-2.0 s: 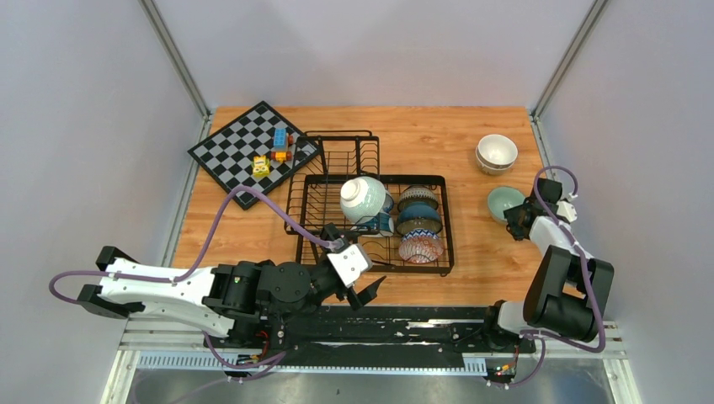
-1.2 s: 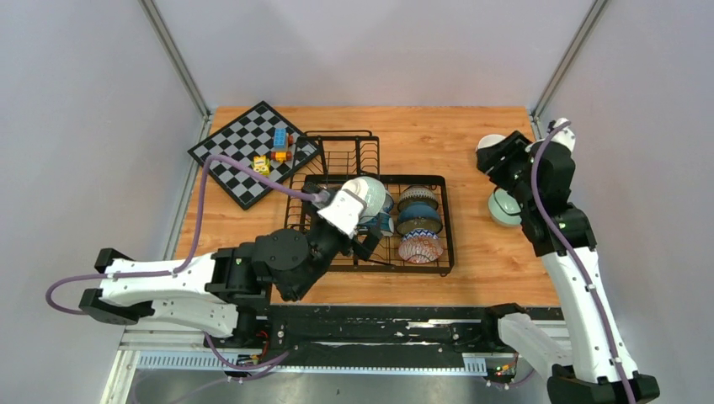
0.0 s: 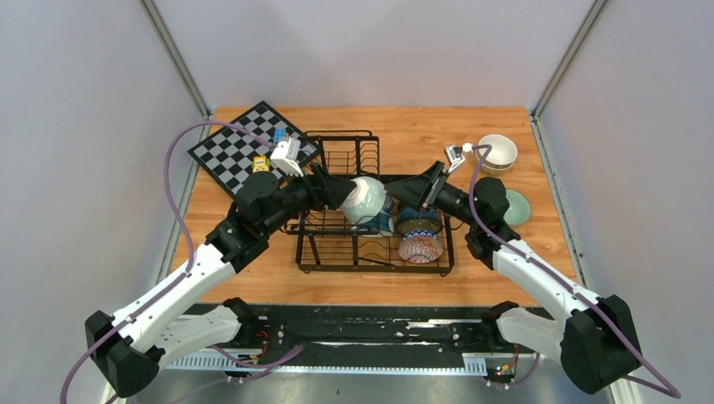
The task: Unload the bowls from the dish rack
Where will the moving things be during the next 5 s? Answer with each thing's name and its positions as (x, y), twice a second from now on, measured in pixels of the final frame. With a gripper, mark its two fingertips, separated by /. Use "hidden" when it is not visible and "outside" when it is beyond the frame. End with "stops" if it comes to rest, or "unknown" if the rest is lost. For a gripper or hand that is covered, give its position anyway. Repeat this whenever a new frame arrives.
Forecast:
pale green bowl: (363, 199) (363, 199) (363, 199) (363, 199) (362, 197) (352, 191) (343, 183) (340, 182) (342, 189) (359, 176) (378, 164)
robot's left gripper: (336, 181)/(354, 182) (341, 186)/(354, 187) (343, 188)/(352, 188) (343, 189)/(351, 189) (341, 188)/(348, 188) (329, 186)/(341, 187) (310, 183)/(329, 183) (302, 181)/(324, 181) (303, 179)/(328, 181) (294, 171)/(319, 172) (290, 127)/(318, 130)
robot's right gripper: (385, 186)/(388, 190) (379, 191)/(381, 196) (373, 194)/(373, 198) (366, 196)/(366, 199) (363, 196)/(363, 197) (352, 191)/(352, 191) (341, 180)/(341, 180) (337, 176)/(337, 176) (339, 183)/(338, 183) (350, 186)/(350, 185) (368, 173)/(369, 171)

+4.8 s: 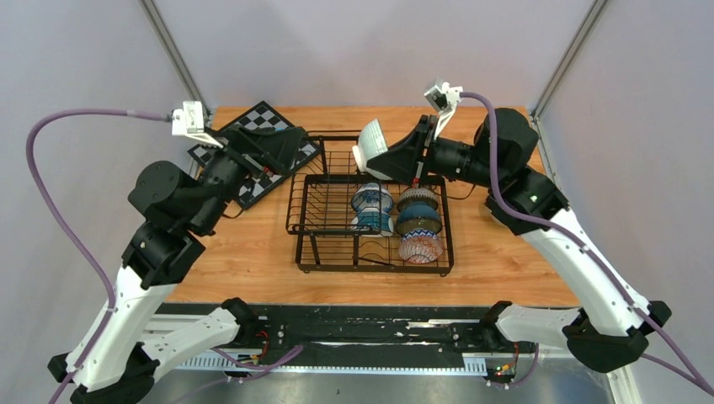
pale green bowl: (373, 150) (386, 187) (393, 208) (392, 212) (393, 213) (393, 213) (392, 213) (392, 212) (391, 207) (376, 191) (361, 178)
robot's left gripper: (276, 128)/(304, 127) (332, 153)/(352, 171) (332, 160)/(346, 186) (356, 173)/(380, 192) (361, 184)/(382, 201) (369, 189)/(380, 198) (372, 191)/(379, 196) (377, 194)/(377, 194) (377, 190)/(377, 190) (352, 171)/(353, 171) (338, 164)/(339, 164)
robot's right gripper: (367, 162)/(368, 161) (381, 215)/(381, 213) (385, 236)/(385, 234) (385, 239)/(385, 237) (387, 240)/(387, 238) (387, 240)/(387, 238) (385, 238)/(385, 236) (385, 238)/(385, 236) (384, 256)/(384, 214) (390, 231)/(414, 180) (393, 149)/(435, 132)

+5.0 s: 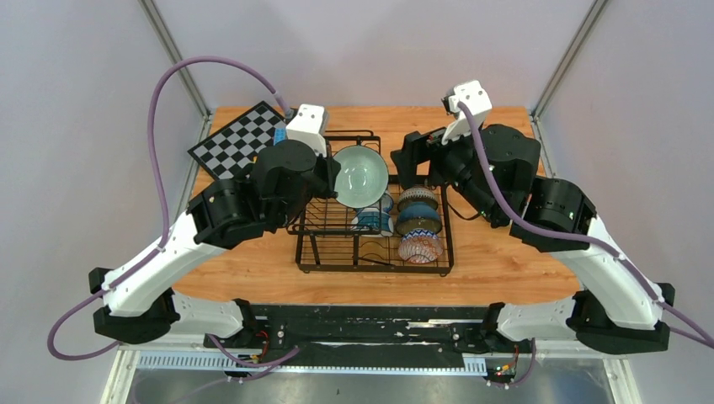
pale green bowl: (359, 176) (373, 184) (375, 186) (380, 191) (416, 174) (481, 189) (511, 188) (509, 195) (507, 199) stops
robot's left gripper: (338, 164)/(339, 164) (353, 172)/(353, 172) (356, 175)/(356, 175) (361, 177)/(362, 178) (347, 169)/(386, 178) (291, 175)/(328, 182) (294, 191)/(329, 199) (290, 193)/(322, 201) (281, 193)/(313, 200) stops
robot's right gripper: (394, 151)/(434, 136) (398, 174)/(417, 167) (391, 178)/(403, 174) (399, 180)/(399, 180) (426, 174)/(426, 174) (511, 200)/(512, 200) (527, 200)/(527, 200) (524, 211)/(524, 211) (522, 214)/(522, 214) stops

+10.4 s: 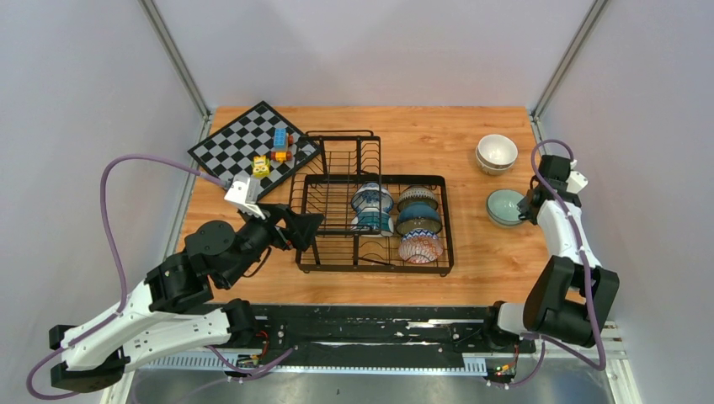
brown patterned bowl: (418, 200) (418, 200) (418, 200) (418, 200) (418, 200) (419, 200) (419, 199) (420, 199) (421, 199) (423, 206) (425, 213)
dark blue bowl: (419, 219) (419, 219) (419, 219) (419, 219) (419, 219) (420, 219) (421, 218) (421, 218) (422, 218) (421, 225) (421, 233)
robot's left gripper: (292, 205)/(323, 213) (293, 206)/(323, 213) (293, 207)/(324, 214) (291, 205)/(323, 213) (265, 218)/(300, 216) (261, 239)/(286, 228) (278, 242)/(295, 229) (263, 254)/(286, 244) (280, 270)/(303, 261) (294, 280)/(317, 272) (307, 278)/(330, 271)
robot's right gripper: (528, 214)/(530, 216) (528, 215)/(529, 216) (527, 216)/(528, 217) (516, 188)/(526, 196) (445, 186)/(459, 189) (437, 188)/(450, 192) (437, 198)/(449, 202) (438, 203)/(453, 208) (437, 172)/(454, 177) (442, 189)/(447, 191) (449, 205)/(450, 205)

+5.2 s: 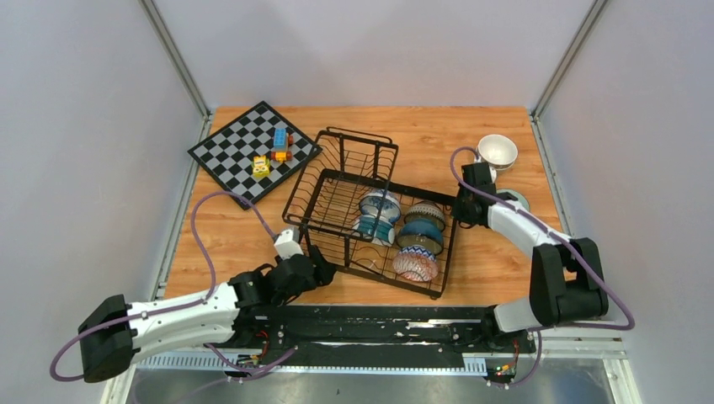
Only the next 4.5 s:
black wire dish rack: (374, 215) (378, 214) (382, 209) (384, 207) (385, 205) (386, 199) (388, 192) (389, 186) stops
blue and white floral bowl: (380, 206) (390, 207) (398, 204) (400, 203) (400, 201) (402, 195) (403, 189) (404, 182) stops
teal and white mug: (375, 230) (378, 228) (383, 224) (385, 222) (384, 220) (383, 211) (382, 202) (382, 194) stops
brown patterned bowl: (426, 217) (431, 226) (436, 228) (437, 229) (435, 231) (434, 226) (433, 220) (432, 215) stops
dark blue bowl: (421, 237) (421, 245) (423, 246) (422, 246) (420, 246) (417, 239) (414, 232) (412, 225) stops
red and blue patterned bowl: (415, 263) (410, 270) (408, 269) (405, 268) (401, 267) (397, 258) (393, 249) (388, 239) stops
robot's left gripper: (313, 272)/(334, 266) (316, 260)/(332, 256) (322, 244)/(331, 241) (322, 237)/(330, 235) (321, 233)/(328, 231) (321, 224)/(328, 222) (334, 187)/(340, 184) (323, 190)/(337, 185) (310, 212)/(334, 202) (326, 231)/(353, 226)
robot's right gripper: (454, 215)/(455, 216) (461, 231)/(462, 231) (465, 238)/(466, 238) (466, 241)/(467, 242) (463, 244)/(464, 245) (460, 244)/(460, 244) (455, 235)/(456, 236) (454, 233)/(455, 234) (443, 228)/(452, 234) (442, 219)/(461, 228)

